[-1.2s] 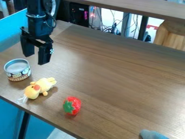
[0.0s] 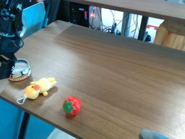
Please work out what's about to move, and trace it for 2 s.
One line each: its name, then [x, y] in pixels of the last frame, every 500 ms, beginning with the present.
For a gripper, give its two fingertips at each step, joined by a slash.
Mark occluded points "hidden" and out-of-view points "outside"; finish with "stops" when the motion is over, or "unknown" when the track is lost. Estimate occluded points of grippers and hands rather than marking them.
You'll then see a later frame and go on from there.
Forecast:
mushroom tin can: [18, 70] [25, 66] [32, 62] [49, 55] [55, 53]
black robot gripper: [0, 71]/[2, 78] [6, 69]/[13, 77] [13, 68]/[25, 77] [32, 63]/[44, 70] [33, 54]/[46, 62]

